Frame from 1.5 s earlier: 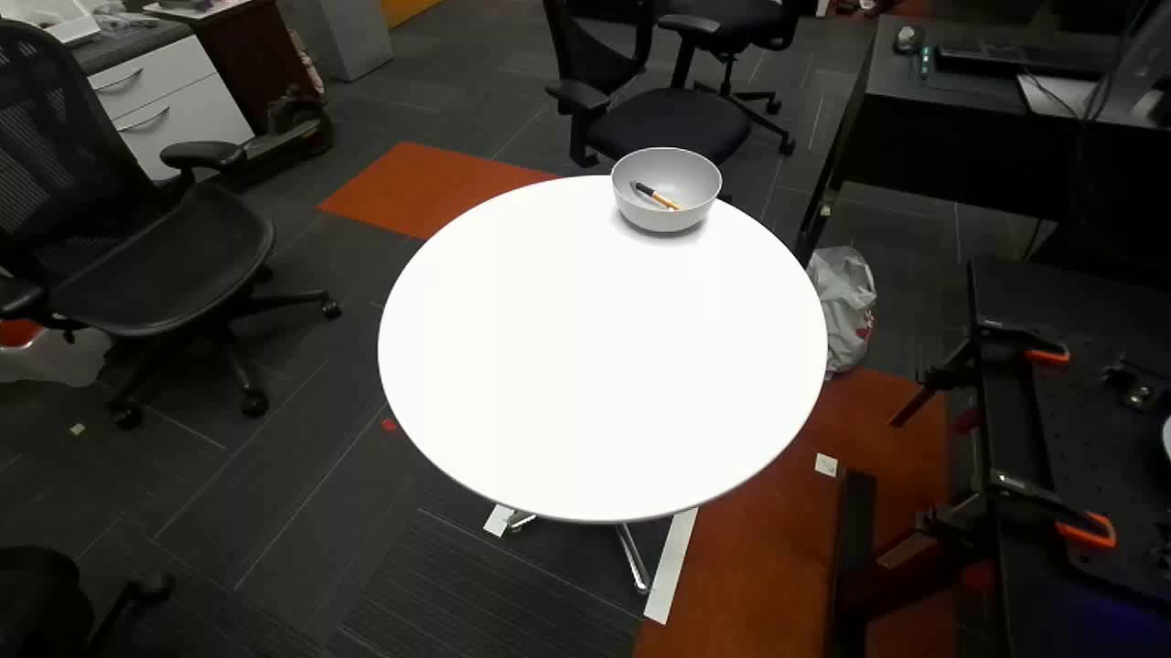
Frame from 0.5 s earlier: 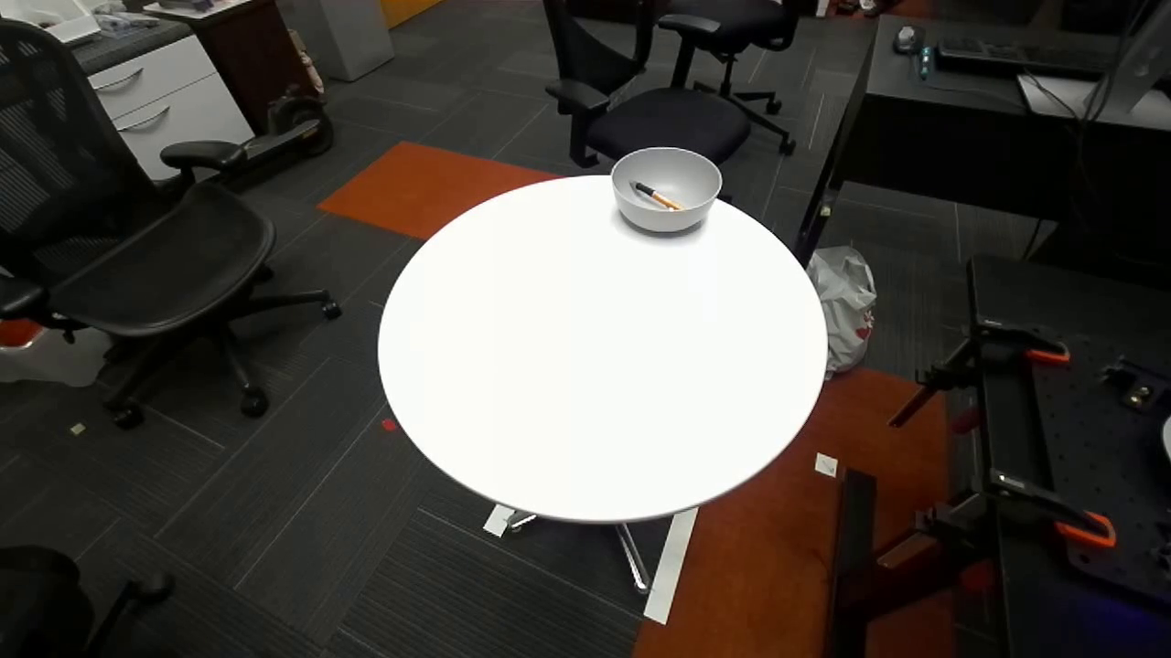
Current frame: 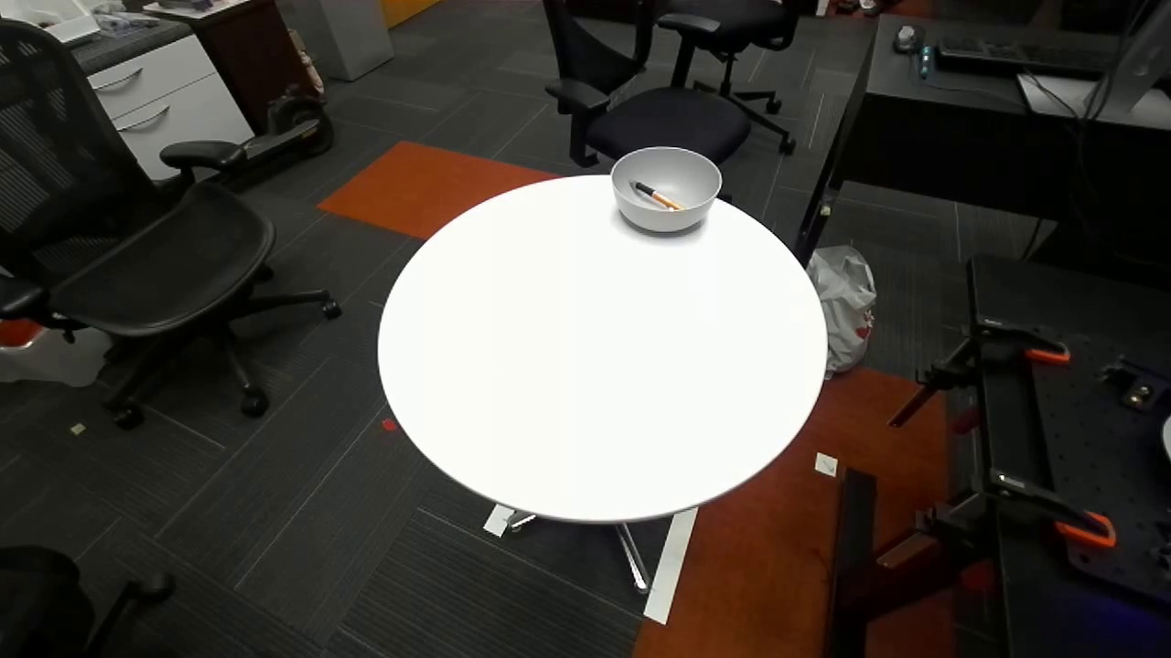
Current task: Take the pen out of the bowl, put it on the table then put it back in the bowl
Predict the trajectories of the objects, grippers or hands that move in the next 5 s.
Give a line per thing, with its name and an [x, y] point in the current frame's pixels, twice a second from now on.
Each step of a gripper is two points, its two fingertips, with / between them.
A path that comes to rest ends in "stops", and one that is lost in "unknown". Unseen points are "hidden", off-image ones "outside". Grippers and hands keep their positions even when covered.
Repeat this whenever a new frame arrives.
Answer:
gripper: outside outside outside outside [744, 50]/[714, 67] [736, 85]/[704, 101] [734, 86]/[701, 102] [721, 98]/[686, 118] [693, 131]/[661, 154] [679, 150]/[649, 173] [670, 166]/[640, 189]

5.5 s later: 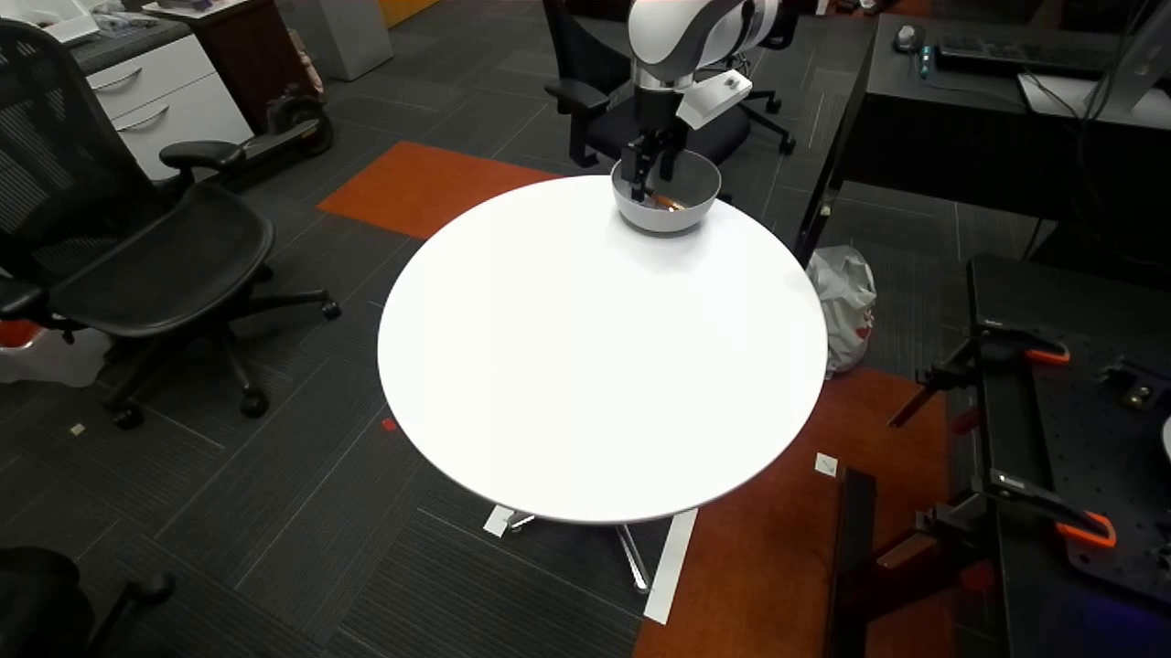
orange and black pen: [657, 197] [658, 197] [659, 197] [651, 191] [646, 177] [637, 188] [617, 220] [613, 238] [611, 253] [609, 268] [609, 269]
gripper: [665, 178]/[640, 198] [654, 179]/[645, 186] [649, 189]/[645, 192] [634, 184]/[630, 188] [629, 161]/[625, 166] [611, 175]/[608, 181] [586, 214]/[583, 221] [577, 249]/[577, 256] [577, 262]/[580, 275] [563, 243]/[574, 284] [562, 231]/[575, 281]

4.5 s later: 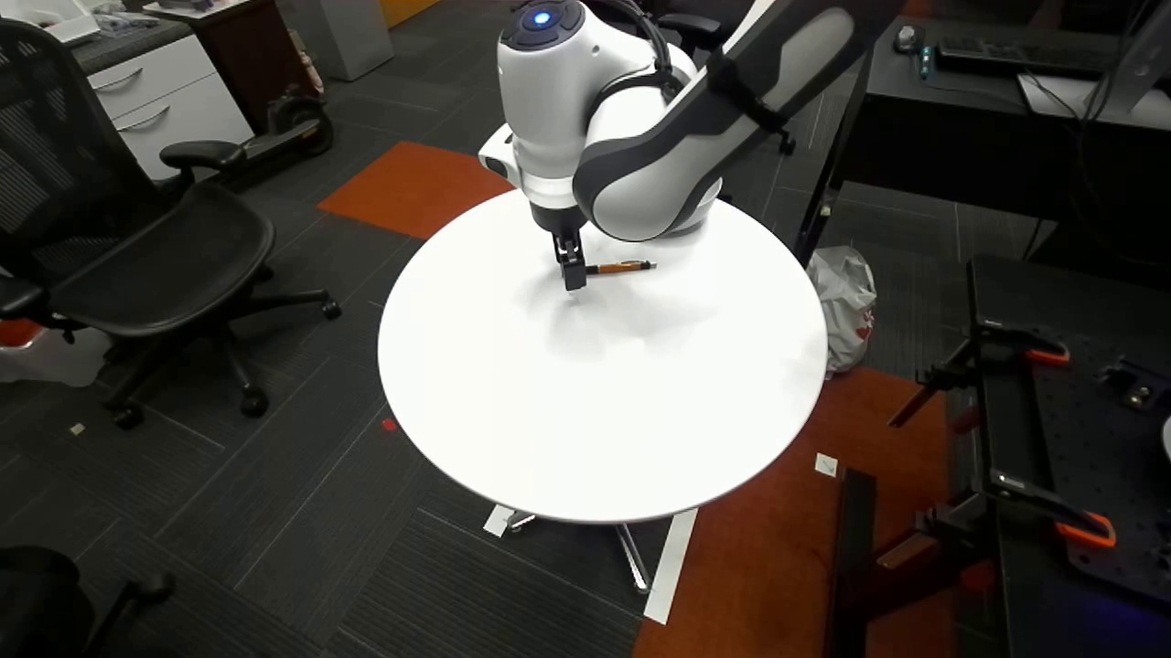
orange and black pen: [609, 269] [609, 269] [609, 269] [609, 269] [609, 269] [609, 269] [609, 269] [607, 266] [601, 260] [597, 261] [572, 244]
gripper: [561, 242]/[573, 285] [563, 231]/[577, 281] [595, 226]/[615, 272] [596, 229]/[616, 274] [598, 211]/[618, 254] [596, 218]/[617, 257] [593, 229]/[613, 267] [590, 237]/[608, 274] [591, 252]/[600, 270] [588, 261]/[591, 266] [562, 248]/[564, 255]

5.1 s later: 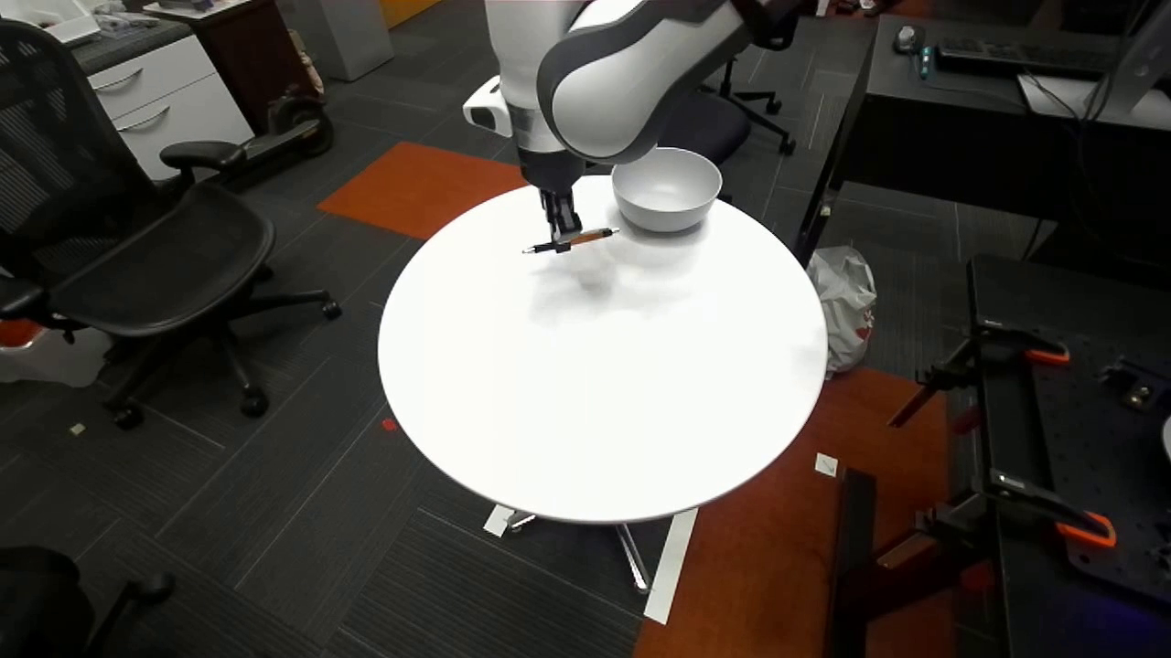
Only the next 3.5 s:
orange and black pen: [569, 241] [589, 194] [612, 150] [655, 126] [673, 125] [684, 130] [678, 147] [659, 201]
gripper: [559, 243]/[562, 249] [563, 187]/[565, 194] [599, 145]/[599, 153] [646, 119]/[645, 127] [668, 111]/[666, 117] [676, 126]/[674, 131] [671, 135]/[668, 139] [665, 125]/[656, 144]

